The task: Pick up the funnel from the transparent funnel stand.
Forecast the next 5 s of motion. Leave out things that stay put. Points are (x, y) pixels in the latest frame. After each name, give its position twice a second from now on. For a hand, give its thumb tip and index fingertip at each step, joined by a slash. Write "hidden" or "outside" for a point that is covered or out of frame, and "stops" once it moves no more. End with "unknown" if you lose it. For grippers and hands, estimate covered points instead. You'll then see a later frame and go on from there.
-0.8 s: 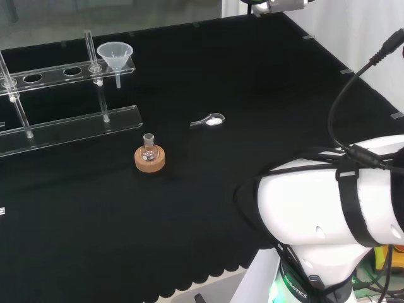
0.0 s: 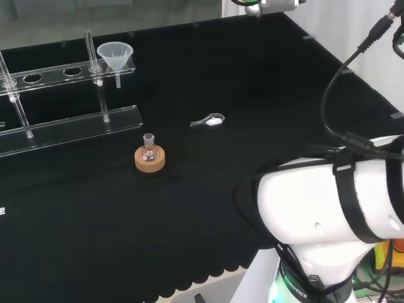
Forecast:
robot hand: outside outside outside (138, 3)/(160, 0) (123, 6)/(146, 0) (112, 13)/(134, 0) (103, 21)/(125, 0) (96, 30)/(118, 3) (92, 35)/(112, 9) (88, 41)/(109, 16) (86, 50)/(105, 26)

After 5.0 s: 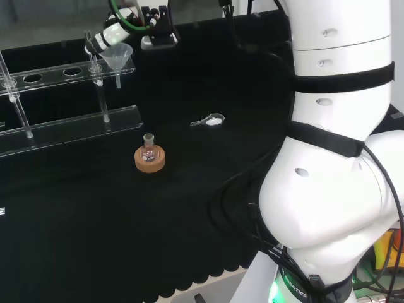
translucent plastic funnel: (116, 60) (116, 60) (116, 60) (116, 60) (116, 61) (116, 62) (116, 64) (116, 66) (115, 63) (114, 58) (114, 48)
robot hand: (86, 50)/(105, 26) (86, 60)/(104, 34) (88, 65)/(106, 37) (92, 67)/(108, 38) (95, 69)/(110, 41) (99, 70)/(112, 44) (104, 72)/(115, 48) (109, 75)/(118, 54) (110, 74)/(119, 55) (109, 71)/(118, 51) (110, 61)/(119, 42)

